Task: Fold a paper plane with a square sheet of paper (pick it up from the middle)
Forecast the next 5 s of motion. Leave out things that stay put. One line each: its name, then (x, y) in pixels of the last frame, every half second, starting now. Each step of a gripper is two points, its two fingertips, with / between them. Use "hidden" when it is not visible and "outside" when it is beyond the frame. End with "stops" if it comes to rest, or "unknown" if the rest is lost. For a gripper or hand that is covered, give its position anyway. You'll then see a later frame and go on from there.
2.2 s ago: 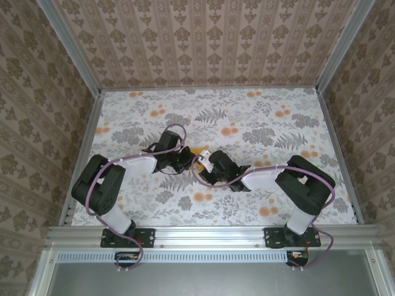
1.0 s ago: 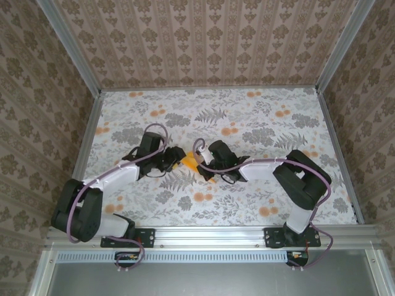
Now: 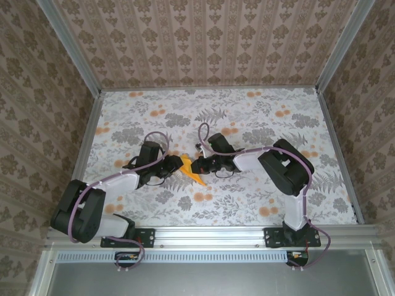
robot's left gripper: (179, 166)/(182, 163) (179, 167)/(182, 164) (181, 168)/(184, 165) (182, 168)/(184, 166) (183, 167)/(184, 166) (182, 168)/(184, 167) (182, 168)/(184, 167) (184, 165)/(187, 163) (189, 168)/(191, 167) (188, 170)/(190, 169) (188, 172)/(189, 172)
robot's right gripper: (190, 171)/(190, 171) (189, 172)/(189, 172) (189, 174)/(190, 174) (189, 174)/(191, 174) (192, 173)/(197, 172) (194, 179)/(197, 177) stops

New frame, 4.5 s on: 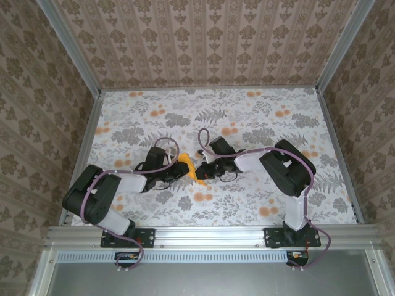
robot's right gripper: (196, 177)/(196, 177) (195, 178)/(196, 178) (195, 179)/(198, 179) (197, 181)/(200, 181) (197, 179)/(199, 179) (198, 182)/(199, 182) (198, 184)/(199, 184) (198, 184)/(199, 185) (196, 180)/(200, 179) (194, 179)/(199, 177) (193, 178)/(198, 176)

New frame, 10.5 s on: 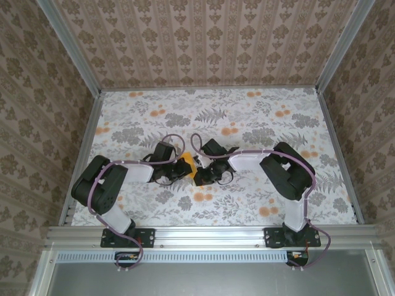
robot's left gripper: (190, 172)/(191, 171) (191, 172)/(191, 172) (191, 172)/(191, 172) (191, 173)/(191, 173) (191, 172)/(192, 172) (191, 172)/(192, 172) (186, 168)/(187, 167) (183, 166)/(184, 166) (175, 154)/(176, 153) (195, 169)/(196, 169) (198, 177)/(198, 177)
robot's right gripper: (196, 185)/(197, 185) (201, 186)/(202, 186) (194, 180)/(195, 180) (203, 190)/(203, 190) (197, 179)/(198, 179) (197, 183)/(198, 182) (200, 186)/(201, 186) (202, 187)/(203, 187) stops

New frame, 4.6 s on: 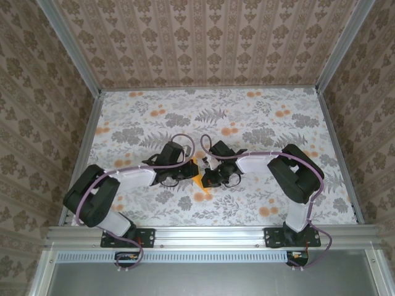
orange folded paper: (193, 171) (193, 171) (192, 171) (191, 171) (193, 171) (194, 170) (195, 171) (195, 172) (196, 172) (198, 171) (203, 168)
robot's left gripper: (197, 171)/(198, 171) (198, 177)/(198, 177) (188, 171)/(188, 171) (175, 165)/(175, 165) (164, 159)/(168, 157) (166, 167)/(182, 163) (188, 166)/(202, 162) (187, 170)/(196, 168) (188, 173)/(198, 170) (188, 173)/(193, 172) (193, 164)/(194, 164)
robot's right gripper: (203, 187)/(203, 187) (204, 187)/(204, 187) (204, 187)/(204, 187) (204, 187)/(204, 187) (204, 187)/(205, 186) (210, 162)/(224, 161) (225, 162)/(240, 163) stops

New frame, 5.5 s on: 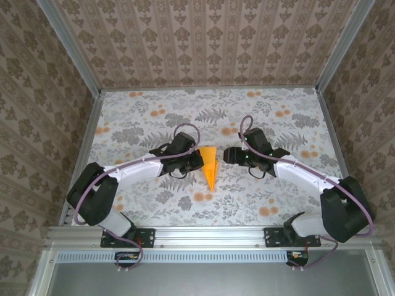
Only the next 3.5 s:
orange folded paper: (209, 164) (206, 167) (204, 171) (204, 171) (205, 171) (210, 170) stops
robot's left gripper: (201, 163)/(201, 163) (198, 170)/(198, 170) (197, 170)/(197, 170) (196, 171)/(196, 171) (196, 171)/(196, 171) (184, 166)/(191, 162) (170, 172)/(182, 166) (165, 175)/(181, 167)
robot's right gripper: (225, 156)/(237, 158) (209, 172)/(216, 172) (204, 176)/(211, 175) (200, 179)/(210, 178) (203, 179)/(207, 179) (213, 177)/(214, 177) (216, 174)/(219, 173) (215, 177)/(218, 176)

